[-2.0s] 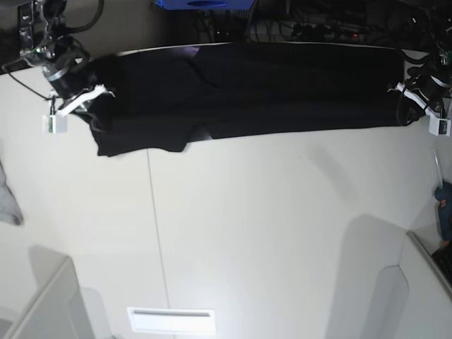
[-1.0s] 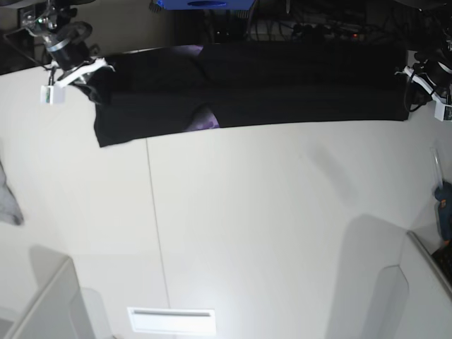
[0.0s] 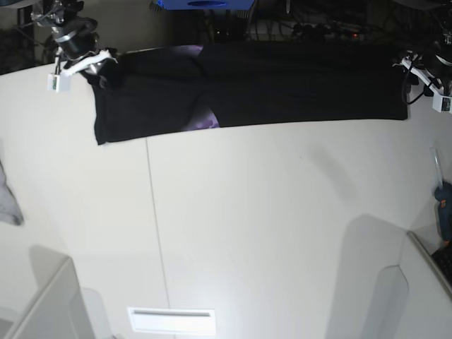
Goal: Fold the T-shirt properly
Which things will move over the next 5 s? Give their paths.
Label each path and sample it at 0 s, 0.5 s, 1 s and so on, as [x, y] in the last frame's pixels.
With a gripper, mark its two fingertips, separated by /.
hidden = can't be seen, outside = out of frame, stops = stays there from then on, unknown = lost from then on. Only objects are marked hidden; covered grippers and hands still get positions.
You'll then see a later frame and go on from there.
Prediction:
black printed T-shirt: [242, 86] [242, 86] [241, 92] [240, 117] [239, 119] [239, 119] [239, 119] [239, 119] [248, 118] [257, 117] [252, 117]
robot's left gripper: [422, 94]/[401, 91] [405, 91]/[405, 91] [385, 90]/[384, 90] [388, 120]/[388, 120] [416, 115]/[416, 115] [431, 104]/[404, 108] [406, 108]/[380, 111] [391, 114]/[377, 115] [388, 114]/[386, 115] [410, 119]/[407, 119] [388, 113]/[386, 112]
robot's right gripper: [109, 93]/[98, 89] [122, 99]/[121, 99] [123, 102]/[123, 102] [115, 140]/[115, 140] [125, 146]/[125, 146] [137, 143]/[137, 143] [138, 142]/[138, 142] [139, 140]/[138, 140] [139, 136]/[139, 136] stops

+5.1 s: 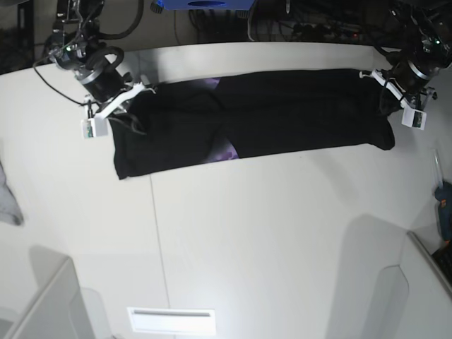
black printed T-shirt: [250, 117] [233, 119] [225, 119] stops
robot's left gripper: [377, 113]/[374, 112] [328, 115]/[326, 114] [286, 115]/[283, 114] [267, 122]/[264, 121] [264, 123]/[262, 121] [264, 123]/[262, 121] [274, 127]/[251, 117] [303, 124]/[303, 124] [399, 107]/[399, 107] [380, 95]/[380, 95] [356, 98]/[356, 98]
robot's right gripper: [142, 136]/[142, 136] [142, 136]/[142, 136] [142, 135]/[142, 135] [142, 135]/[142, 135] [142, 135]/[142, 135] [142, 135]/[142, 135] [142, 135]/[142, 135] [141, 135]/[140, 135] [125, 156]/[107, 150] [116, 155]/[98, 149] [125, 146]/[106, 141]

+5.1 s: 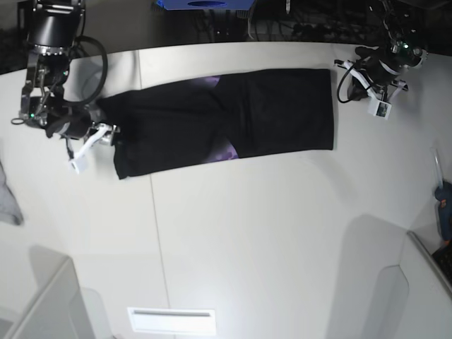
black printed T-shirt: [222, 119] [221, 120] [220, 120] [213, 121] [195, 128] [201, 129] [211, 127] [217, 127] [221, 127] [225, 126] [228, 125]
robot's left gripper: [349, 98]/[349, 98] [346, 102]/[345, 102] [345, 102]/[345, 102] [314, 107]/[313, 107] [271, 115]/[271, 115] [267, 121]/[267, 121] [267, 119]/[267, 119] [268, 119]/[268, 119] [269, 119]/[269, 119] [278, 113]/[278, 113] [340, 95]/[340, 95]
robot's right gripper: [127, 145]/[108, 140] [147, 144]/[129, 140] [144, 142]/[131, 139] [129, 145]/[127, 144] [125, 157]/[123, 157] [151, 150]/[148, 150] [180, 148]/[177, 148] [219, 148]/[216, 148] [224, 152]/[222, 152] [234, 148]/[232, 148] [243, 147]/[241, 147]

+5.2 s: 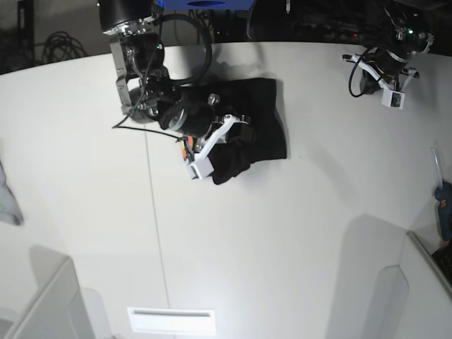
robot's left gripper: [362, 92]/[361, 92] [375, 90]/[375, 90] [376, 90]/[376, 90] [380, 89]/[380, 89] [378, 90]/[378, 90] [371, 103]/[371, 103] [364, 107]/[338, 100] [339, 114]/[314, 109] [298, 127]/[273, 118] [306, 123]/[280, 116] [294, 137]/[272, 133]
robot's right gripper: [248, 146]/[245, 146] [248, 144]/[245, 144] [255, 146]/[240, 145] [278, 131]/[262, 135] [313, 125]/[296, 133] [243, 129]/[243, 129] [236, 132]/[236, 132] [210, 142]/[210, 142] [193, 135]/[193, 135] stops

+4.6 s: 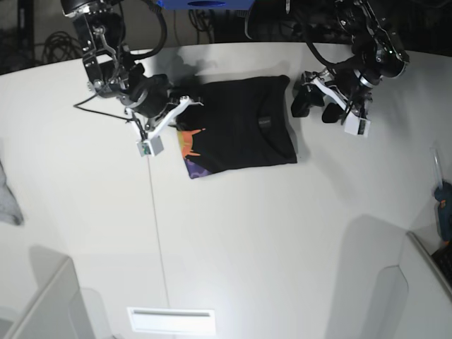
black printed T-shirt: [237, 124] [237, 124] [237, 124] [236, 124] [236, 124] [236, 124] [235, 124] [224, 120] [234, 121] [230, 121] [238, 131]
robot's left gripper: [319, 121]/[293, 114] [282, 138]/[261, 136] [282, 130]/[261, 131] [279, 134]/[259, 136] [298, 131]/[276, 130] [286, 133]/[267, 136] [268, 135]/[251, 137] [249, 131]/[245, 132] [259, 141]/[255, 140] [240, 154]/[237, 150] [242, 165]/[242, 160]
robot's right gripper: [188, 133]/[188, 133] [191, 132]/[191, 132] [191, 133]/[191, 133] [191, 133]/[190, 133] [190, 134]/[190, 134] [191, 134]/[191, 134] [188, 140]/[188, 140] [171, 140]/[171, 140] [127, 129]/[127, 129] [99, 111]/[99, 111] [103, 98]/[103, 98]

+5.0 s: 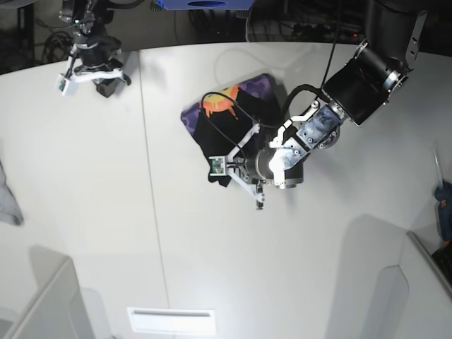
black printed T-shirt: [238, 131] [230, 127] [222, 124] [219, 125] [220, 129] stops
robot's left gripper: [242, 165]/[242, 160] [209, 148]/[210, 143] [201, 146]/[202, 141] [201, 159]/[205, 140] [200, 185]/[208, 150] [214, 228]/[208, 200] [282, 196]/[282, 195] [320, 113]/[320, 113] [336, 31]/[336, 31] outside outside
robot's right gripper: [103, 98]/[103, 98] [102, 99]/[102, 99] [101, 100]/[101, 100] [102, 101]/[102, 101] [102, 100]/[102, 100] [93, 101]/[93, 100] [94, 92]/[94, 92] [88, 60]/[88, 60] [107, 1]/[107, 1] outside outside

